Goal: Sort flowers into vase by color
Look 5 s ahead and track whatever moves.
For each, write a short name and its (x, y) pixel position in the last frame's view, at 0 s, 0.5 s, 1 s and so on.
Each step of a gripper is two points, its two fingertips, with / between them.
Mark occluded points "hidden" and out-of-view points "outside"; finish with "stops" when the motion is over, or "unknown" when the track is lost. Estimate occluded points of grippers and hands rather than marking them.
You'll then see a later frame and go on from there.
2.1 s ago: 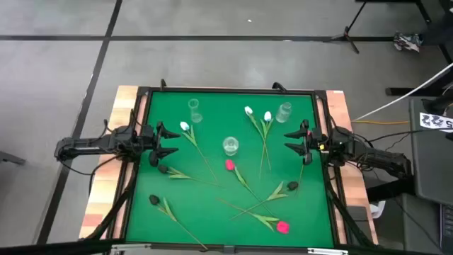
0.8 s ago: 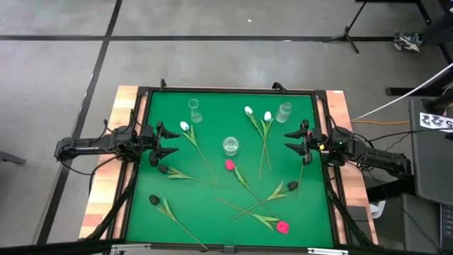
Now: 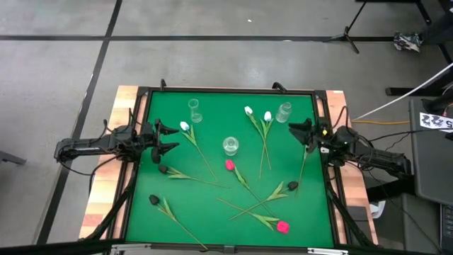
robot's left gripper: (180, 132)/(180, 144) (175, 121)/(174, 127) (174, 119)/(176, 122) (174, 123)/(170, 127) (182, 117)/(189, 123) (183, 136)/(195, 135) (187, 142)/(199, 138) (185, 137)/(197, 134) (185, 141)/(197, 137) (187, 141)/(193, 138) (190, 139)/(190, 139)
robot's right gripper: (290, 127)/(289, 123) (299, 111)/(299, 109) (297, 113)/(297, 111) (294, 115)/(295, 113) (294, 116)/(295, 114) (293, 116)/(294, 114) (292, 118)/(293, 116) stops

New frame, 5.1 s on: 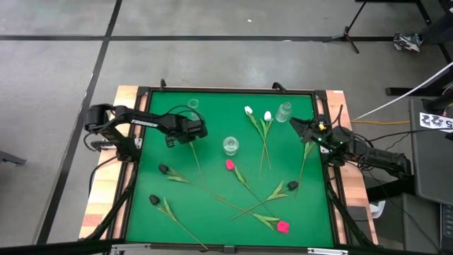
white tulip: (192, 145) (191, 127) (187, 104) (177, 75) (180, 70) (186, 74) (187, 85) (185, 93) (183, 92) stops
robot's left gripper: (190, 139)/(191, 138) (191, 126)/(192, 126) (182, 85)/(182, 85) (177, 68)/(177, 69) (181, 61)/(181, 61) (188, 68)/(188, 68) (187, 79)/(187, 79) (185, 87)/(186, 87) (186, 88)/(192, 92) (178, 82)/(190, 89) (167, 81)/(179, 87)

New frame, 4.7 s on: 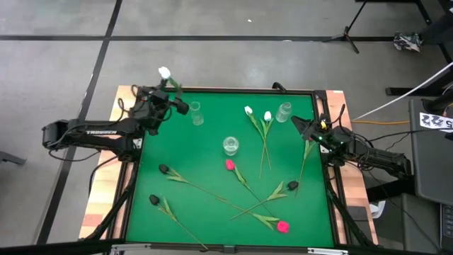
robot's left gripper: (168, 78)/(181, 84) (176, 87)/(187, 93) (181, 91)/(191, 98) (181, 95)/(191, 102) (182, 101)/(192, 107) (197, 142)/(199, 152) (192, 166)/(191, 178) (186, 174)/(185, 186) (185, 175)/(183, 186) (184, 178)/(183, 182) (179, 175)/(179, 175)

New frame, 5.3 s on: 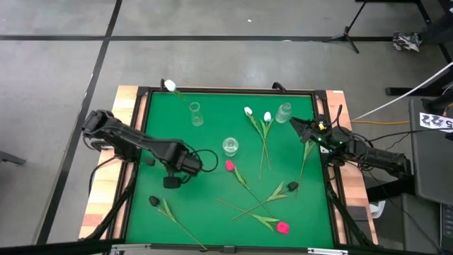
black tulip: (176, 170) (182, 139) (194, 110) (203, 110) (214, 111) (220, 111) (223, 110) (225, 108) (223, 108) (221, 108) (217, 106)
robot's left gripper: (175, 164)/(175, 164) (183, 134)/(183, 134) (198, 103)/(198, 104) (203, 106)/(203, 106) (217, 112)/(217, 112) (224, 109)/(224, 109) (223, 109)/(223, 109) (228, 108)/(228, 108) (225, 107)/(225, 107) (220, 111)/(220, 111) (220, 104)/(219, 104)

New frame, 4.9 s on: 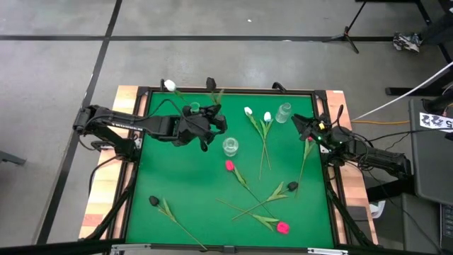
black tulip: (217, 106) (215, 106) (217, 110) (216, 106) (218, 109) (222, 115) (225, 119) (228, 122) (229, 126) (230, 131) (231, 134)
clear glass vase: (231, 146) (231, 146) (231, 146) (231, 146) (231, 146) (231, 146) (230, 147) (230, 149) (230, 153) (229, 157) (229, 160)
robot's left gripper: (220, 106)/(220, 106) (217, 107)/(217, 107) (218, 110)/(218, 110) (219, 105)/(219, 105) (219, 109)/(219, 109) (224, 119)/(224, 119) (225, 120)/(225, 120) (229, 124)/(229, 123) (232, 130)/(232, 130) (232, 138)/(232, 137) (233, 138)/(232, 137)

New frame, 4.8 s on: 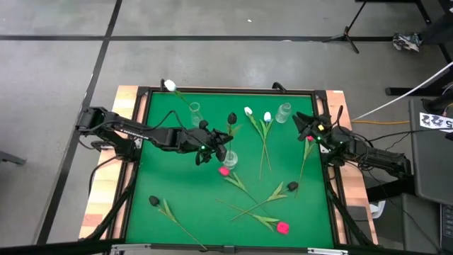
black tulip: (270, 198) (270, 198) (270, 198) (270, 198) (270, 198) (270, 198) (270, 198) (270, 198) (270, 198) (273, 193) (278, 186)
robot's left gripper: (233, 138)/(232, 137) (233, 138)/(232, 136) (235, 139)/(231, 135) (236, 111)/(235, 110) (213, 61)/(221, 68) (218, 83)/(223, 94) (191, 133)/(190, 144) (201, 154)/(200, 165) (207, 159)/(206, 170) (206, 159)/(205, 169) (202, 158)/(202, 168)
robot's right gripper: (293, 116)/(297, 113) (292, 117)/(296, 113) (290, 120)/(295, 114) (296, 115)/(298, 109) (300, 113)/(303, 106) (274, 146)/(274, 134) (265, 186)/(263, 173) (271, 202)/(269, 188) (278, 198)/(277, 185) (275, 194)/(275, 193) (279, 170)/(279, 169)

